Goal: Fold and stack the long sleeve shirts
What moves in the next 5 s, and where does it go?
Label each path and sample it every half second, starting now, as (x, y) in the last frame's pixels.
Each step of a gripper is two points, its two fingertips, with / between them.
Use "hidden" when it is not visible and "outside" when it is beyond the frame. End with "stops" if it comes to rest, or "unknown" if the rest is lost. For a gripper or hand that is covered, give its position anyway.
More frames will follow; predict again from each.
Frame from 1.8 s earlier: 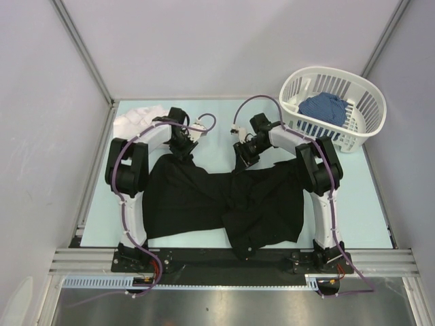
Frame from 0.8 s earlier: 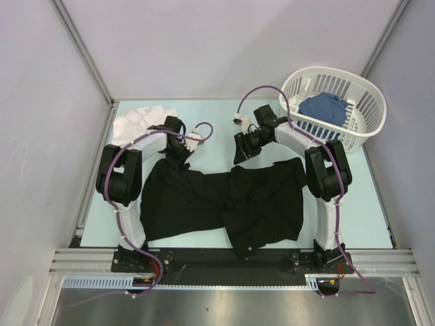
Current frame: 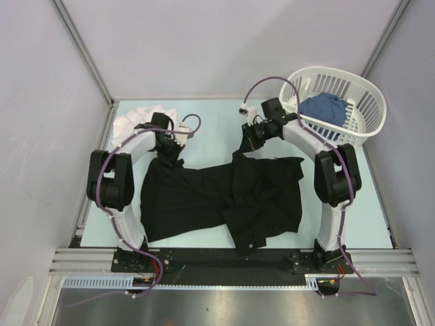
black long sleeve shirt: (222, 198) (221, 193) (216, 180) (215, 176) (215, 177) (215, 177) (215, 177) (215, 181) stops
robot's left gripper: (175, 166)/(175, 166) (168, 158)/(168, 158) (141, 134)/(141, 134) (139, 137)/(139, 137) (129, 137)/(139, 138) (162, 179)/(169, 187) (149, 186)/(155, 193) (139, 171)/(148, 176) (143, 163)/(152, 168) (147, 136)/(160, 142) (137, 120)/(154, 128)
robot's right gripper: (240, 152)/(240, 152) (245, 138)/(245, 138) (253, 82)/(253, 82) (236, 65)/(236, 65) (237, 107)/(248, 89) (264, 161)/(268, 151) (275, 186)/(276, 180) (280, 217)/(280, 212) (270, 187)/(271, 183) (255, 128)/(257, 127) (261, 129)/(266, 125)

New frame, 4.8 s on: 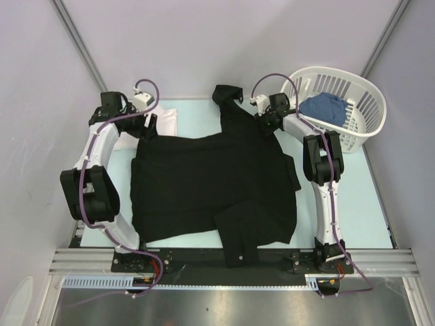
robot's left gripper: (144, 128)/(158, 135) (128, 105)/(149, 115) (128, 97)/(150, 106) (127, 99)/(148, 108) (128, 103)/(149, 111) (128, 105)/(149, 113) (127, 105)/(148, 113) (126, 103)/(148, 111) (130, 97)/(150, 106) (133, 108)/(154, 117) (144, 122)/(162, 129)
robot's right gripper: (262, 132)/(264, 130) (248, 115)/(259, 105) (241, 100)/(251, 92) (238, 100)/(249, 91) (237, 97)/(249, 89) (236, 93)/(244, 86) (230, 95)/(238, 87) (231, 91)/(231, 91) (240, 87)/(240, 87) (237, 148)/(237, 148) (232, 153)/(235, 151)

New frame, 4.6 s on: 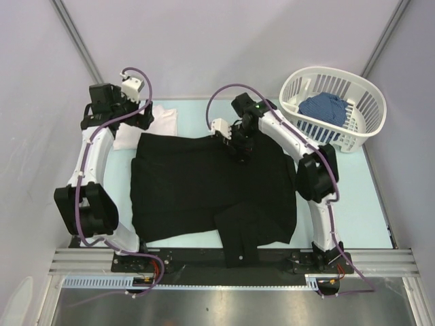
robot's left gripper: (133, 109)/(154, 118) (146, 122)/(164, 129) (154, 126)/(169, 134) (156, 131)/(169, 140) (156, 133)/(169, 142) (160, 131)/(173, 141) (216, 119)/(230, 136) (229, 124)/(238, 135) (234, 117)/(234, 117) (241, 126)/(241, 126) (242, 130)/(242, 130)
robot's right gripper: (239, 153)/(239, 153) (229, 156)/(236, 153) (259, 152)/(270, 151) (241, 129)/(251, 123) (244, 151)/(250, 149) (248, 140)/(248, 140) (248, 124)/(248, 124) (246, 114)/(246, 114) (246, 104)/(249, 109) (264, 109)/(276, 107) (253, 112)/(257, 117)

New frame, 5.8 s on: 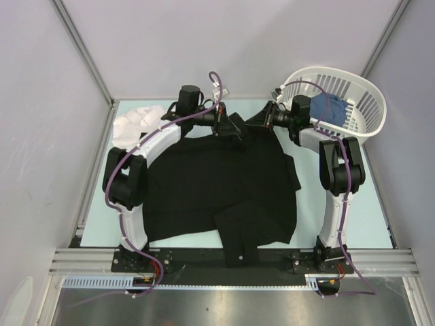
robot's left gripper: (240, 132)/(240, 132) (234, 131)/(235, 132) (203, 109)/(218, 123) (231, 111)/(242, 134) (237, 105)/(237, 105) (235, 102)/(235, 102) (238, 105)/(238, 105) (239, 108)/(239, 108) (174, 80)/(186, 91) (147, 118)/(153, 124) (147, 130)/(151, 135)
robot's right gripper: (245, 123)/(246, 124) (256, 115)/(256, 115) (260, 103)/(260, 103) (253, 96)/(253, 96) (254, 94)/(254, 95) (274, 96)/(282, 85) (252, 128)/(256, 106) (241, 125)/(244, 114) (254, 86)/(254, 86) (255, 63)/(255, 63) (256, 58)/(256, 58)

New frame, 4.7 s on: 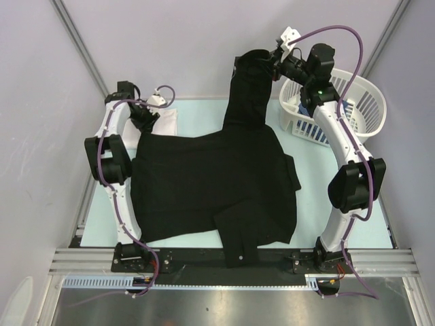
black long sleeve shirt: (217, 177) (217, 177) (218, 176) (218, 176) (218, 176) (219, 176) (220, 180) (220, 187) (218, 194) stops
robot's left gripper: (147, 125)/(152, 131) (148, 133)/(150, 135) (149, 136)/(149, 136) (145, 127)/(150, 136) (148, 137)/(151, 142) (148, 137)/(148, 137) (147, 143)/(147, 143) (148, 169)/(148, 169) (150, 175)/(150, 175) (146, 168)/(149, 176) (143, 126)/(158, 144)
robot's right gripper: (256, 58)/(256, 58) (257, 58)/(257, 58) (263, 56)/(263, 56) (267, 55)/(267, 55) (267, 56)/(267, 56) (272, 55)/(272, 55) (279, 65)/(279, 65) (289, 103)/(289, 103) (290, 140)/(290, 140) (286, 159)/(286, 159) (253, 156)/(253, 156)

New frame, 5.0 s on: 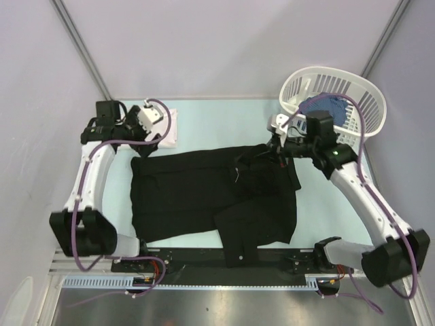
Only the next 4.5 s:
robot's left gripper: (143, 129)/(158, 147) (191, 127)/(202, 151) (226, 127)/(234, 150) (233, 151)/(233, 151) (235, 184)/(235, 184) (234, 189)/(234, 189) (234, 183)/(234, 183) (189, 159)/(189, 159) (158, 163)/(158, 163) (150, 169)/(152, 169)
robot's right gripper: (255, 156)/(255, 156) (238, 144)/(238, 144) (234, 143)/(234, 143) (253, 139)/(257, 126) (257, 136)/(259, 133) (261, 148)/(263, 146) (266, 162)/(268, 160) (258, 154)/(260, 151) (261, 165)/(263, 163) (260, 153)/(263, 152)

